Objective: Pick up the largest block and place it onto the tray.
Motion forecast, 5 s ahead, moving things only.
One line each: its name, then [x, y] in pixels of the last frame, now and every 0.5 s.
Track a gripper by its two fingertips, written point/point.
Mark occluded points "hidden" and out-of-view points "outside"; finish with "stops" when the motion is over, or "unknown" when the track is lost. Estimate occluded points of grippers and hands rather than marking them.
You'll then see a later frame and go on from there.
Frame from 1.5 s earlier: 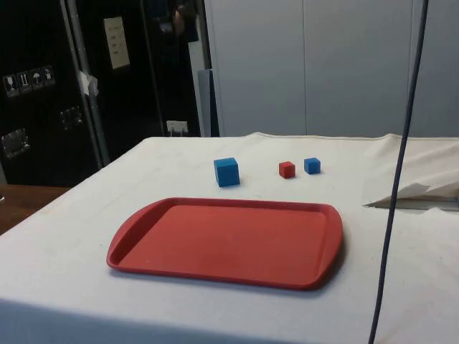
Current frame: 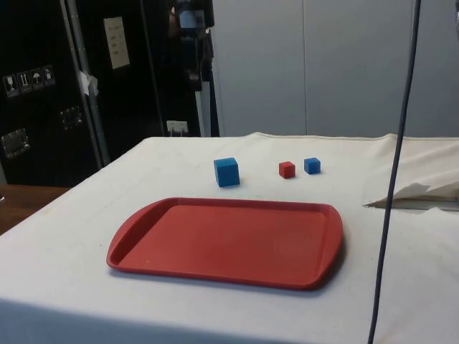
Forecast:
large blue block: [227, 173] [227, 173] [227, 173] [227, 173] [227, 173] [227, 173] [226, 171] [221, 165] [214, 158] [206, 150] [199, 145]
black robot gripper: [196, 90]/[207, 80] [198, 108]/[205, 96] [206, 129]/[210, 116] [215, 147]/[215, 132] [222, 161]/[219, 146] [230, 175]/[223, 159] [231, 179]/[225, 168] [227, 175]/[221, 166] [220, 168]/[213, 159] [212, 159]/[206, 151] [204, 155]/[199, 147]

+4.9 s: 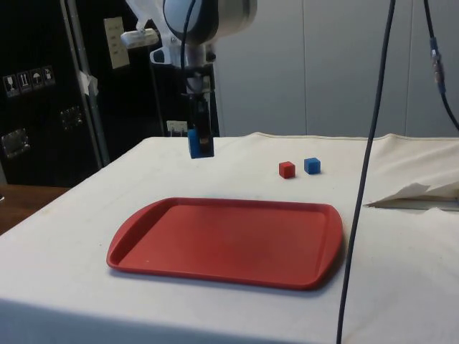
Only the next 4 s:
large blue block: [200, 143] [196, 153] [194, 171] [192, 200] [190, 216] [189, 222] stops
black robot gripper: [205, 153]/[200, 145] [200, 163]/[196, 154] [199, 182]/[195, 172] [199, 213]/[194, 201] [197, 230]/[192, 217] [196, 238]/[191, 221] [193, 229]/[188, 209] [183, 206]/[180, 187] [177, 192]/[175, 174]

